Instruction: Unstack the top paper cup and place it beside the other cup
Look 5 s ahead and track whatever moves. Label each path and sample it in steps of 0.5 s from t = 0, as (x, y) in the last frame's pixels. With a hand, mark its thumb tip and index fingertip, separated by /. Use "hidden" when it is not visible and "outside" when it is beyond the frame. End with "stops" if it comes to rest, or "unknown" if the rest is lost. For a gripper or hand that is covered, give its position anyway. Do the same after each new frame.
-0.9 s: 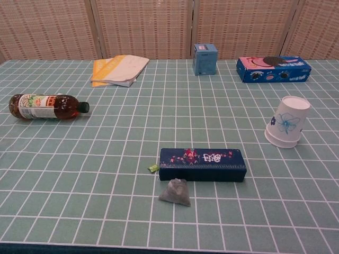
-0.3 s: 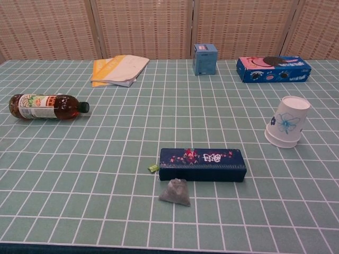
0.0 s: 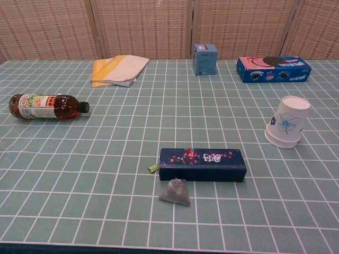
white paper cup with blue flower: (289, 119) (289, 119) (289, 119) (289, 119) (289, 119) (289, 119) (288, 119) (286, 115) (291, 100) (319, 77) (337, 94)
white paper cup with green leaves: (286, 125) (286, 125) (286, 125) (286, 125) (286, 125) (286, 125) (286, 125) (283, 125) (279, 126) stops
five-fingered robot hand: outside (338, 95)/(320, 60) (333, 104)/(307, 71) (323, 111)/(297, 79) (316, 114)/(292, 84) (312, 117)/(289, 90) (305, 115)/(286, 95) (300, 111)/(284, 94) (306, 95)/(289, 78) (332, 72)/(320, 53) outside

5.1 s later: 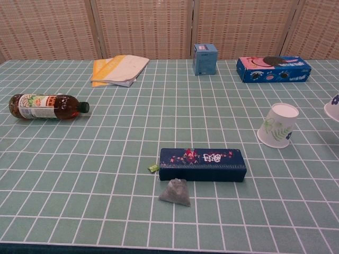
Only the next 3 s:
white paper cup with blue flower: (338, 99) (335, 117) (330, 120) (325, 124) stops
five-fingered robot hand: outside (338, 113)/(336, 94) (338, 116)/(331, 98) (338, 120)/(325, 101) (338, 118)/(320, 90) (338, 93)/(330, 58) outside

